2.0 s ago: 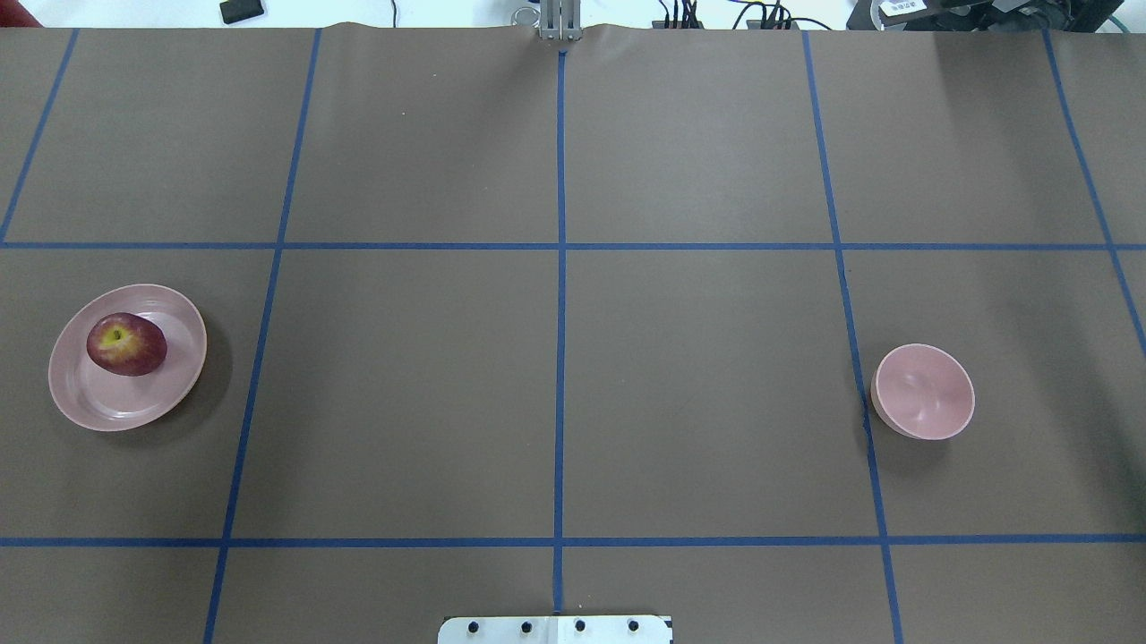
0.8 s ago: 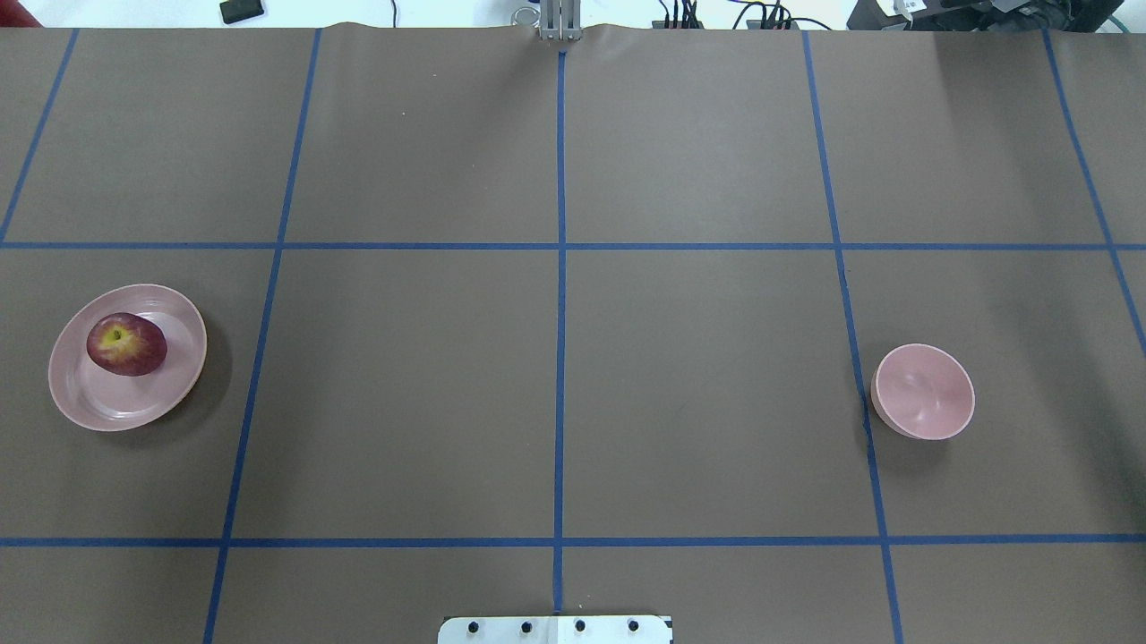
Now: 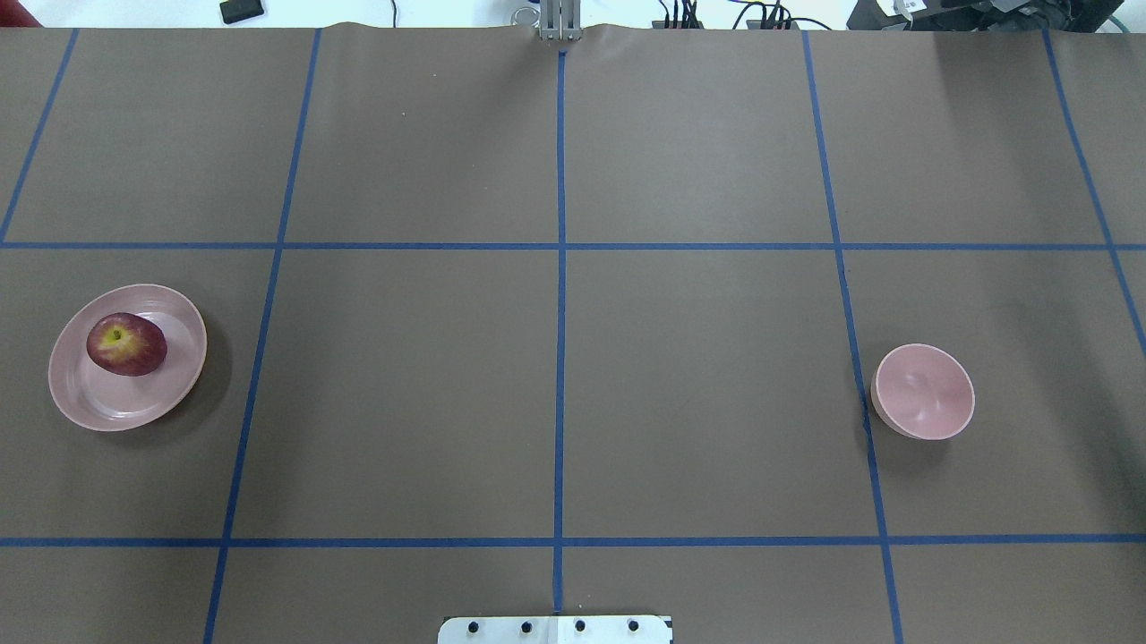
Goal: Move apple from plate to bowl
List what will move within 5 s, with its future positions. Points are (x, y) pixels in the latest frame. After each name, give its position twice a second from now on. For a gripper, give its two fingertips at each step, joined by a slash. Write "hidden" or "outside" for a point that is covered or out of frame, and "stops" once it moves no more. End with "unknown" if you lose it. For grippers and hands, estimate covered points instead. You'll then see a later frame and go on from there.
small pink bowl: (922, 392) (922, 392) (922, 392) (922, 392) (921, 393) (910, 395) (810, 350) (638, 262) (564, 231) (550, 229) (552, 229)
robot's left gripper: outside outside outside outside outside outside outside outside outside outside/(13, 296) (31, 316)/(96, 319)
robot's right gripper: outside outside (1054, 315)/(1110, 307) (941, 373)/(996, 365) (929, 403)/(975, 393) (947, 403)/(950, 403) (851, 354)/(854, 354) (666, 271)/(669, 271) (601, 252)/(603, 253) (587, 251)/(590, 253) (591, 231)/(631, 248)

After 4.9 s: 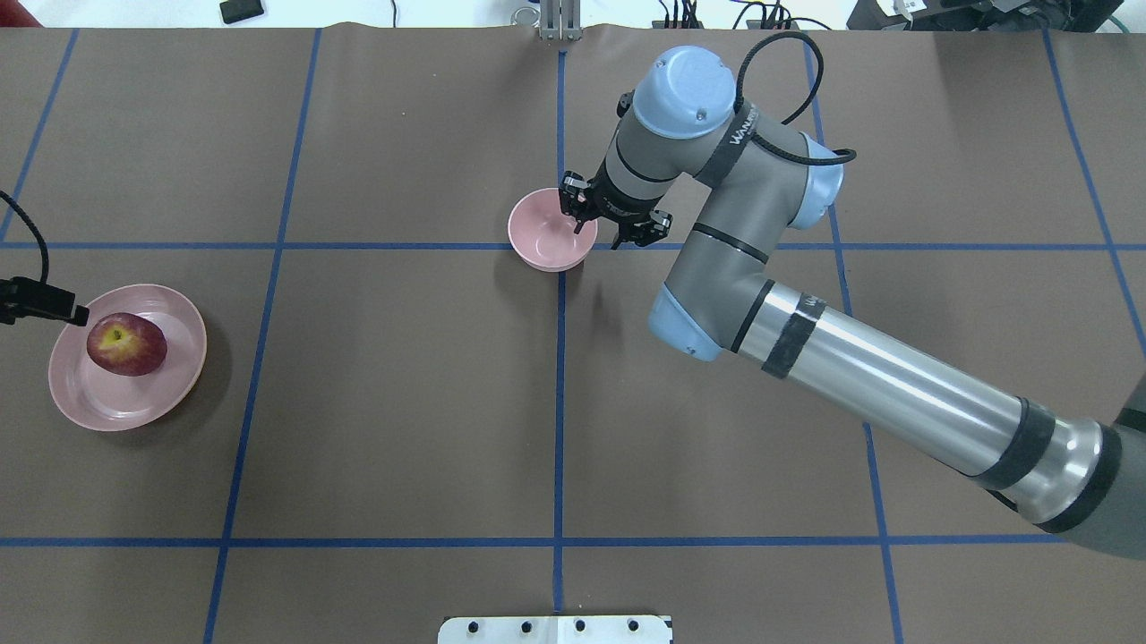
red apple: (125, 343) (125, 343) (125, 343) (129, 345) (147, 352) (308, 349) (474, 309) (584, 256) (569, 233) (562, 228) (558, 228)
robot's left gripper: (20, 315)/(86, 317) (74, 326)/(139, 332) (95, 331)/(159, 339) (107, 341)/(168, 349) (123, 348)/(177, 356) (259, 345)/(319, 344) (491, 308)/(553, 299) (558, 258)/(615, 247) (541, 234)/(596, 225) (536, 229)/(590, 221) (533, 233)/(586, 224)
robot's right gripper: (585, 232)/(617, 246) (680, 249)/(740, 271) (734, 271)/(795, 288) (750, 276)/(811, 292) (760, 281)/(822, 296) (850, 298)/(914, 310) (1024, 285)/(1087, 283) (1079, 287)/(1141, 281) (1087, 295)/outside stops

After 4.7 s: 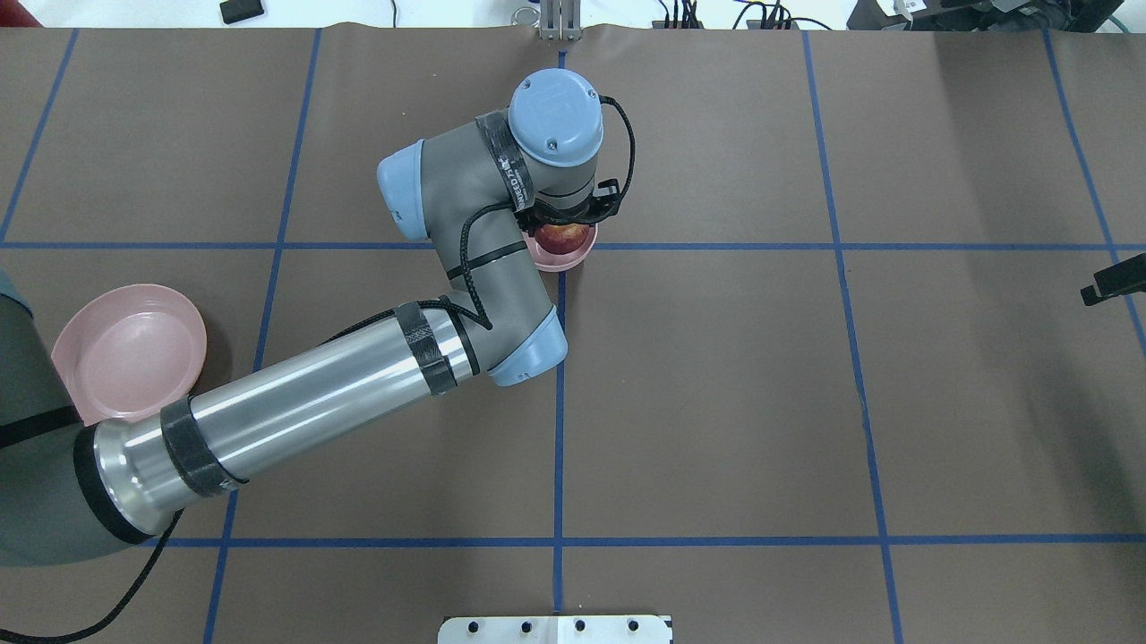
robot's left gripper: (535, 230)/(589, 222) (531, 234)/(585, 225) (527, 234)/(590, 224) (498, 245)/(564, 234) (242, 310)/(316, 320) outside/(56, 295) outside outside outside outside outside
robot's right gripper: (1091, 300)/outside (1091, 299)/outside (1091, 299)/outside (1090, 299)/outside (1103, 297)/outside (1130, 293)/outside outside outside outside stops

